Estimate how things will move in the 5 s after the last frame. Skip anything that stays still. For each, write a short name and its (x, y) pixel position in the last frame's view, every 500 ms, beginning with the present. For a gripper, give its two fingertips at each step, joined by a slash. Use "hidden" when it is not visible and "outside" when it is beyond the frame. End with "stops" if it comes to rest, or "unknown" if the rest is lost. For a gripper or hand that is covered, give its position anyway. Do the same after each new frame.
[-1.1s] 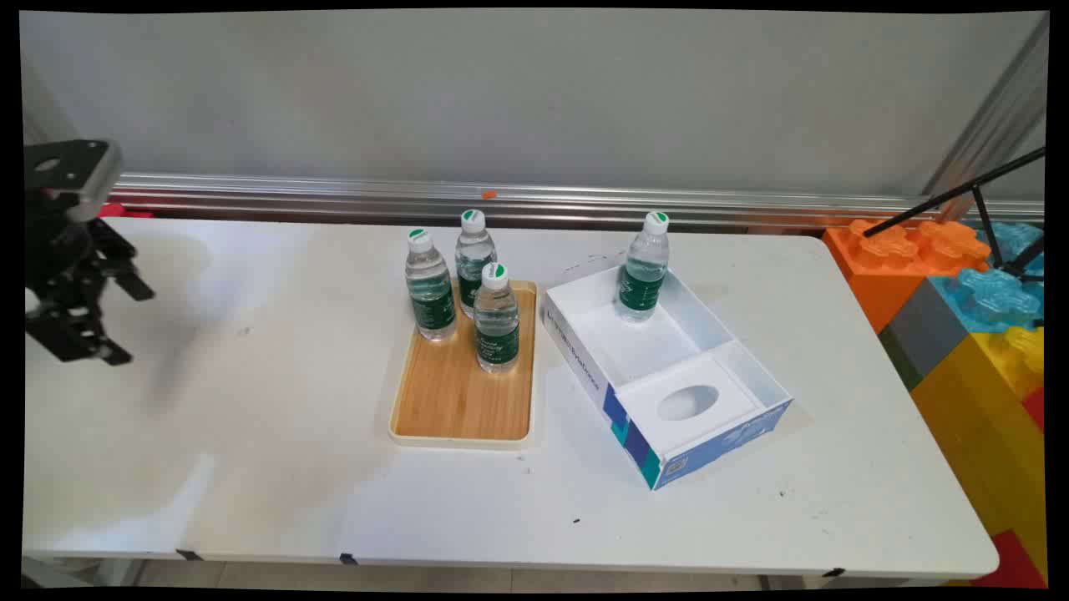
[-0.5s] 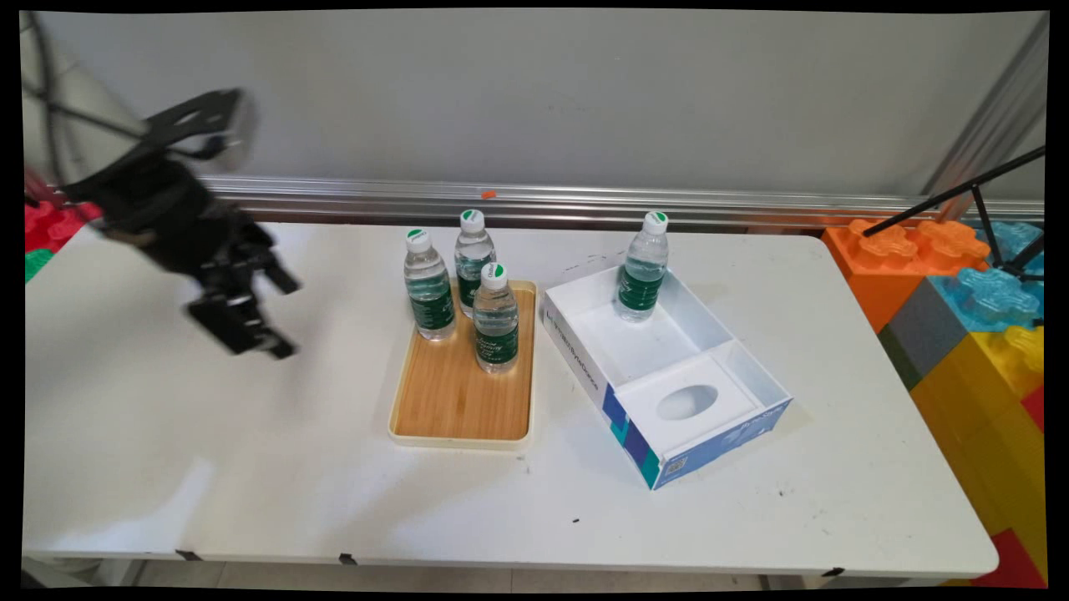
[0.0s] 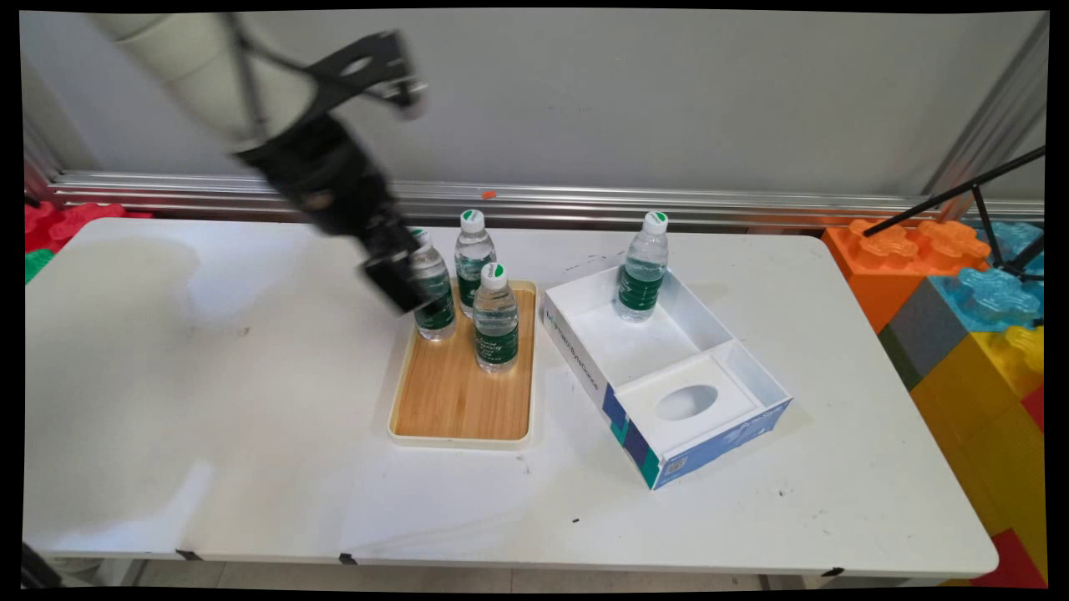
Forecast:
water bottle with green label: (641, 269) (641, 269) (641, 269) (641, 269) (639, 252) (634, 222) (628, 191) (565, 203) (462, 243) (384, 283) (408, 317)
robot gripper: (423, 305)/(418, 245) (559, 260)/(545, 217) (621, 264)/(608, 228) (657, 277)/(645, 243) (667, 264)/(655, 232) (663, 231)/(652, 200) (658, 197)/(649, 168) (593, 212)/(585, 178) (486, 258)/(481, 216) (406, 303)/(402, 255) (430, 336)/(425, 290)

